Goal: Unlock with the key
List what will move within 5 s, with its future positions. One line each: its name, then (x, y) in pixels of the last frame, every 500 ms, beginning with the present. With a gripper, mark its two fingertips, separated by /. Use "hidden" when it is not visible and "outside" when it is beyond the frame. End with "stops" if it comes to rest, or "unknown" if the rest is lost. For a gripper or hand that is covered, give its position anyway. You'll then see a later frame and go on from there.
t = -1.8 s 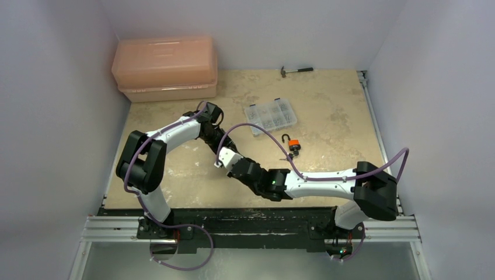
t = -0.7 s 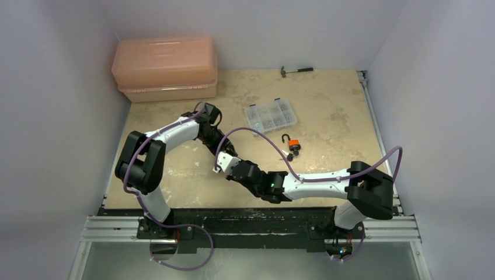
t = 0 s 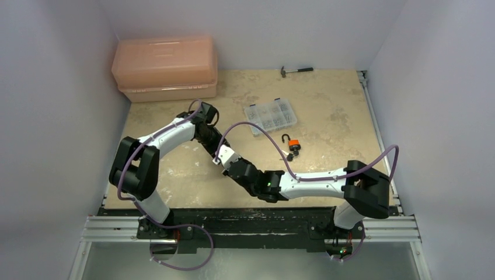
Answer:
black padlock: (224, 152) (222, 152) (224, 152) (225, 152) (226, 152) (227, 150) (229, 147) (231, 146) (233, 146) (235, 143) (237, 142)
robot's left gripper: (228, 159)/(233, 154) (227, 156)/(232, 151) (228, 156)/(232, 150) (228, 154)/(232, 148) (229, 154)/(234, 148) (228, 152)/(233, 146) (231, 150)/(235, 145) (236, 149)/(240, 143) (238, 150)/(243, 144) (240, 147)/(245, 141) (241, 145)/(246, 139)
robot's right gripper: (233, 162)/(234, 161) (232, 159)/(233, 158) (234, 158)/(234, 158) (234, 157)/(234, 156) (233, 155)/(234, 154) (232, 153)/(233, 153) (235, 151)/(235, 150) (240, 149)/(240, 149) (241, 151)/(242, 150) (243, 148)/(244, 147) (244, 146)/(245, 146)

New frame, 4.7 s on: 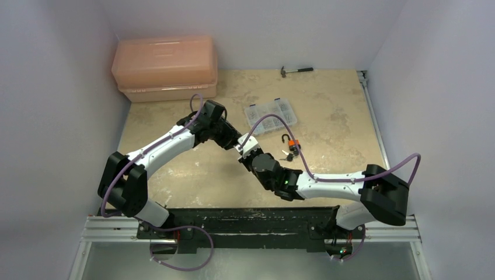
black padlock: (236, 142) (237, 142) (240, 142) (242, 143) (243, 142) (244, 130) (248, 123) stops
black-headed key: hidden hidden hidden hidden (249, 151) (246, 143) stops
robot's left gripper: (241, 145)/(245, 140) (242, 145)/(246, 139) (241, 144)/(244, 138) (242, 144)/(246, 138) (244, 144)/(248, 139) (245, 133)/(249, 129) (250, 124)/(253, 121) stops
robot's right gripper: (244, 147)/(244, 146) (244, 146)/(245, 146) (244, 145)/(244, 145) (235, 153)/(247, 145) (237, 167)/(252, 153) (246, 158)/(260, 150) (250, 148)/(257, 143) (250, 140)/(251, 136) (247, 136)/(246, 134) (245, 134)/(245, 133) (243, 133)/(243, 133)

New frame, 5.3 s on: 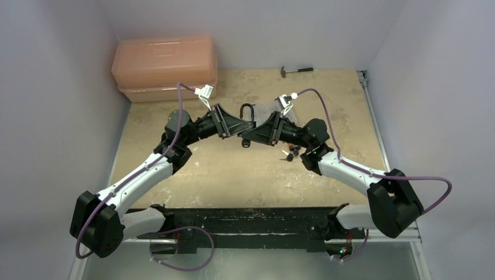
black padlock: (247, 122) (248, 131) (247, 136) (246, 139) (245, 145) (242, 148) (240, 146) (239, 146) (239, 145) (240, 149) (240, 165)
black-headed key: (246, 142) (249, 150) (250, 154) (251, 157) (251, 162) (251, 165) (247, 163) (247, 163) hidden hidden hidden
robot's left gripper: (250, 124)/(252, 124) (237, 116)/(247, 115) (240, 121)/(248, 119) (243, 135)/(249, 134) (235, 139)/(243, 136) (230, 142)/(239, 139) (229, 135)/(239, 132) (236, 135)/(243, 133) (229, 139)/(238, 135) (220, 125)/(238, 123) (235, 120)/(243, 133)
robot's right gripper: (243, 134)/(243, 134) (245, 143)/(246, 143) (243, 151)/(246, 149) (244, 151)/(247, 150) (243, 158)/(247, 155) (243, 160)/(248, 156) (239, 158)/(243, 155) (238, 159)/(243, 155) (240, 154)/(245, 149) (246, 159)/(249, 152) (251, 180)/(249, 170)

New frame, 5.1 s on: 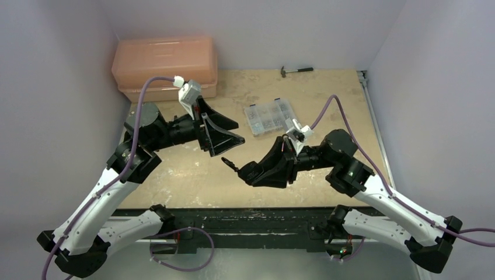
black padlock: (241, 169) (239, 166) (240, 158) (242, 147) (244, 140) (243, 141) (231, 149) (231, 152) (232, 151) (234, 150) (237, 150)
black-headed key: hidden hidden hidden hidden hidden (251, 161) (238, 163) stops
robot's left gripper: (237, 124)/(244, 138) (239, 130)/(241, 147) (239, 134)/(241, 149) (238, 129)/(242, 135) (232, 126)/(243, 129) (205, 126)/(227, 128) (191, 143)/(214, 147) (191, 140)/(214, 144) stops
robot's right gripper: (253, 181)/(250, 172) (247, 177)/(244, 168) (247, 167)/(245, 159) (245, 158)/(245, 150) (245, 149)/(248, 143) (245, 150)/(250, 147) (229, 158)/(234, 158) (232, 157)/(237, 159) (230, 152)/(239, 156) (238, 136)/(254, 136) (262, 136)/(281, 132)

